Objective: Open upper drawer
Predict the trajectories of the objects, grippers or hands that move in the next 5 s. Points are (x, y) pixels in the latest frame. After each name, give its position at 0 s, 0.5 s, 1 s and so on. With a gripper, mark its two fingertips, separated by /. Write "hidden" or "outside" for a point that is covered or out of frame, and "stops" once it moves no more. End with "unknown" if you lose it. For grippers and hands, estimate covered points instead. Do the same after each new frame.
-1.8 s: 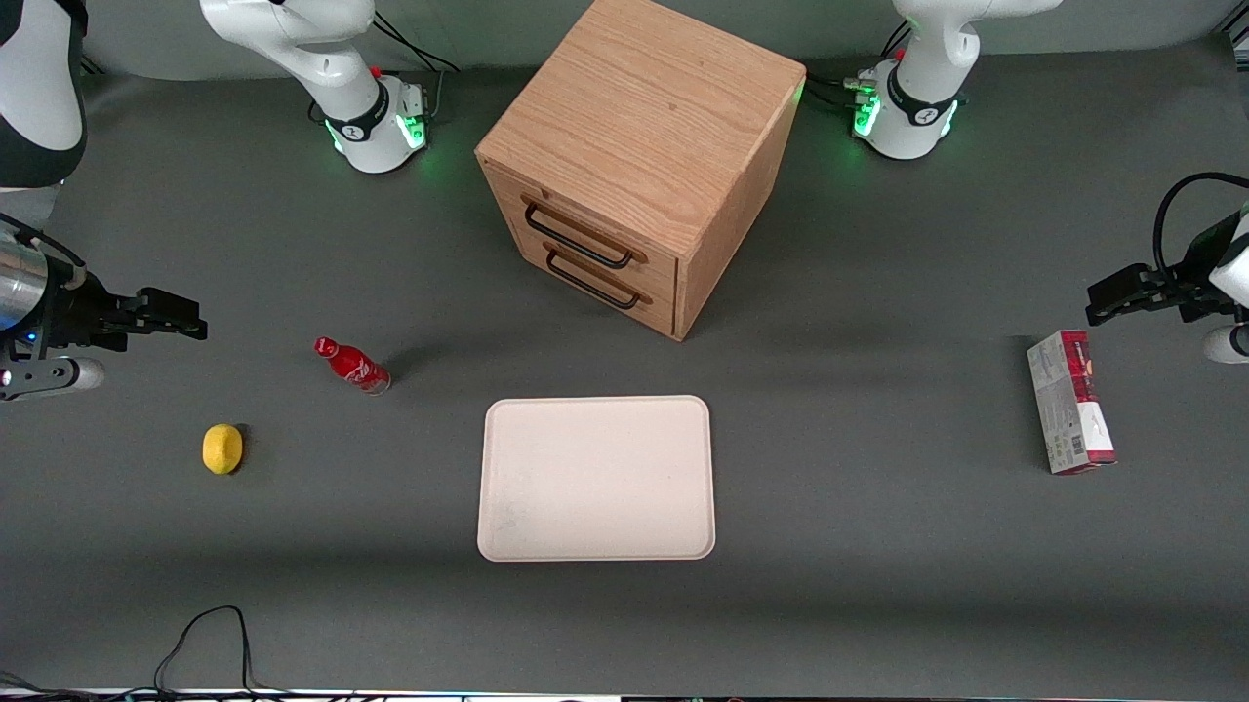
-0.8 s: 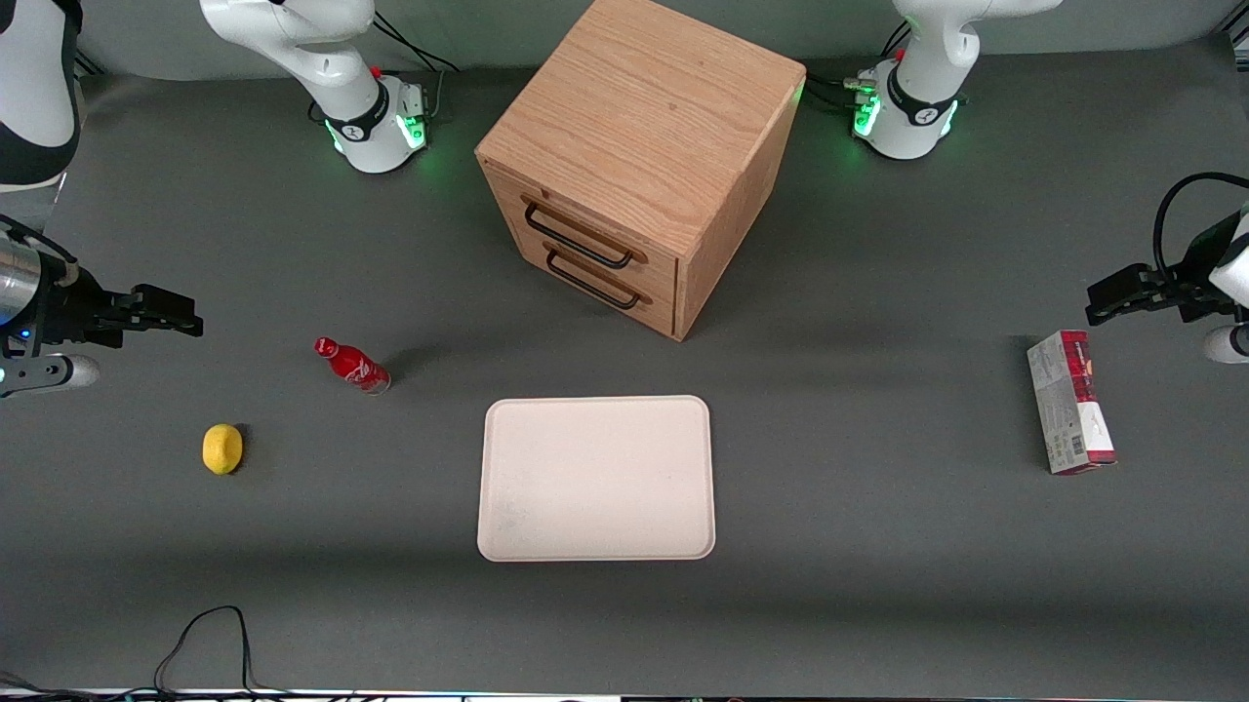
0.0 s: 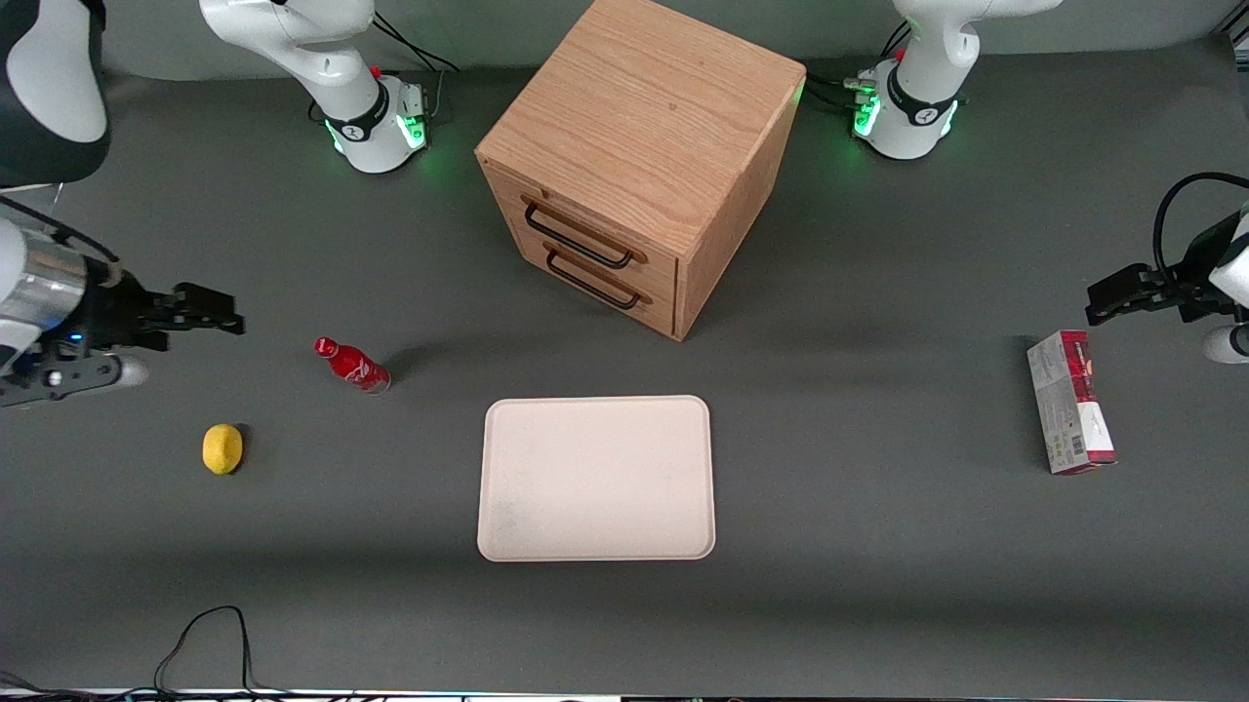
gripper: (170, 343)/(240, 328) (331, 340)/(385, 310) (443, 324)/(494, 281) (496, 310)/(540, 258) (513, 307)/(552, 255) (518, 285)/(555, 234) (524, 285)/(560, 235) (535, 281)/(570, 231) (540, 285)/(574, 236) (546, 293)/(581, 245) (542, 305)/(577, 258)

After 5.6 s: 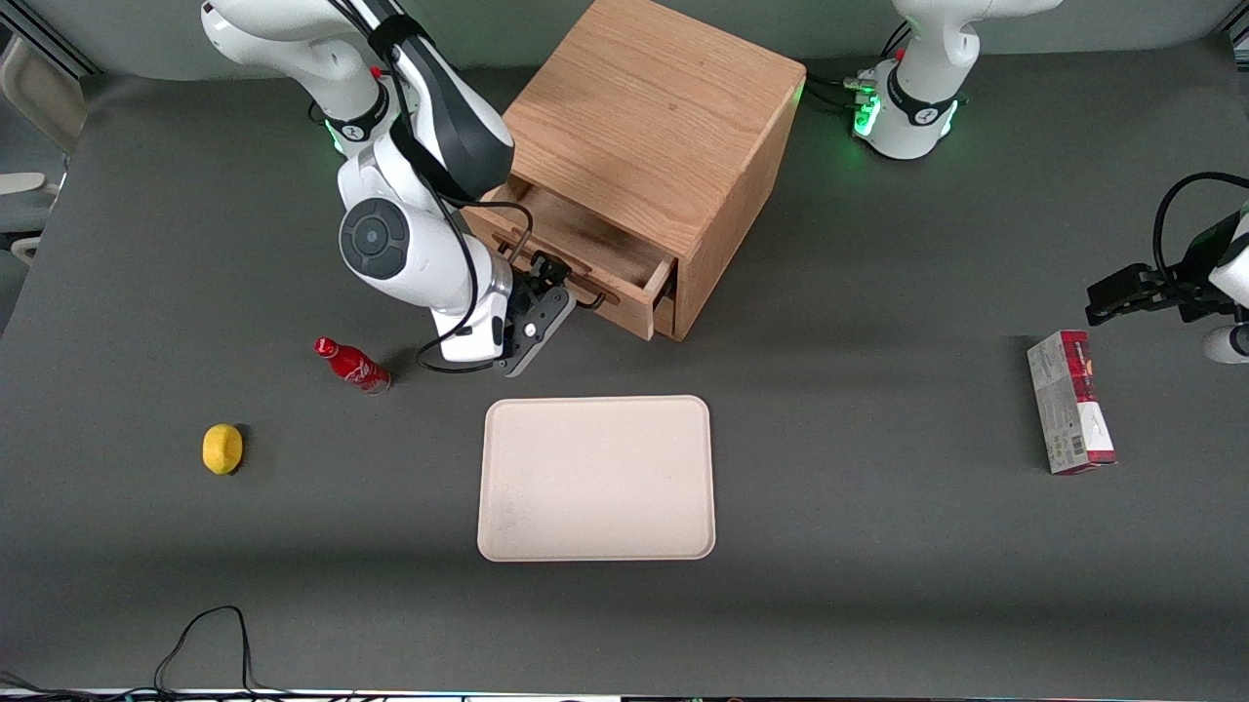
wooden upper drawer with black handle: (603, 193) (595, 207) (586, 221) (576, 236) (566, 252) (558, 263) (550, 274) (542, 285) (536, 291) stops
gripper: (526, 339)/(565, 292) (515, 354)/(552, 306) (500, 365)/(537, 317) (489, 380)/(528, 332) (475, 400)/(514, 352) (467, 413)/(506, 366) (463, 423)/(502, 375) (448, 436)/(488, 389) (438, 443)/(478, 397) stops

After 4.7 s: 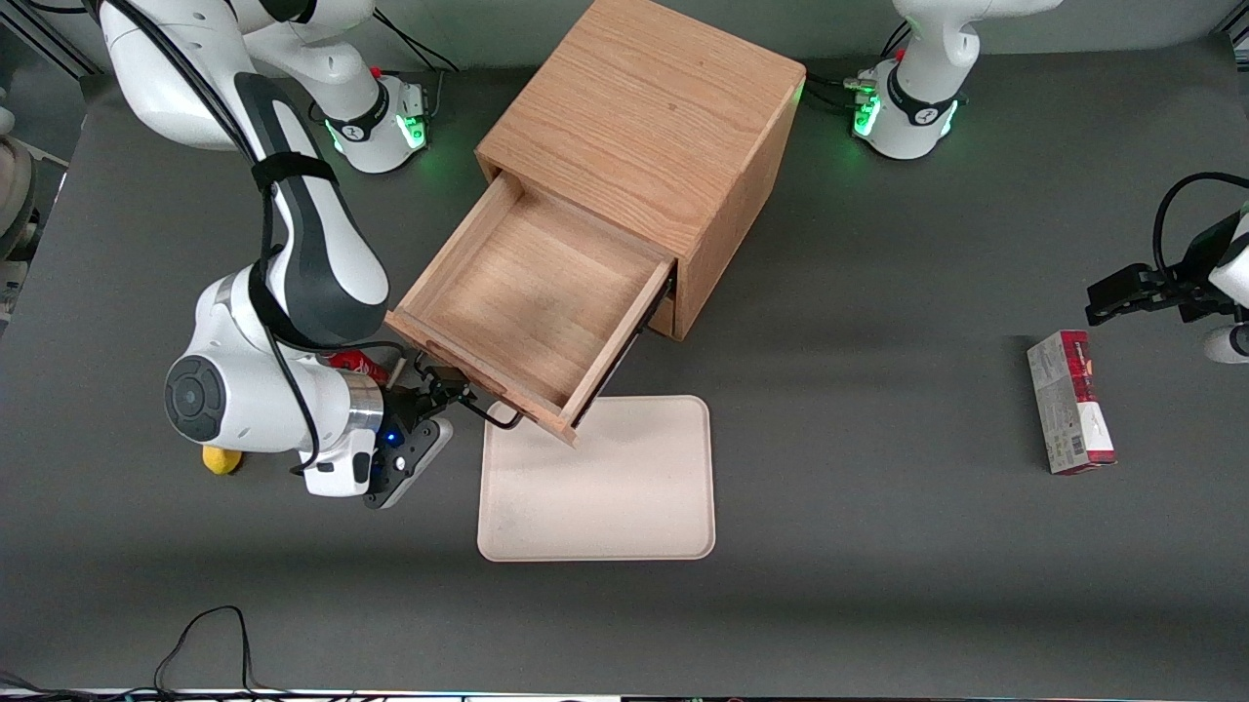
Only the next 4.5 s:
gripper: (432, 446)/(471, 399) (428, 446)/(467, 399) (413, 450)/(453, 401) (397, 438)/(438, 386) (289, 406)/(343, 363) (222, 336)/(284, 312) (198, 282)/(266, 261) (208, 281)/(274, 261) (158, 259)/(226, 244) (142, 269)/(214, 255)

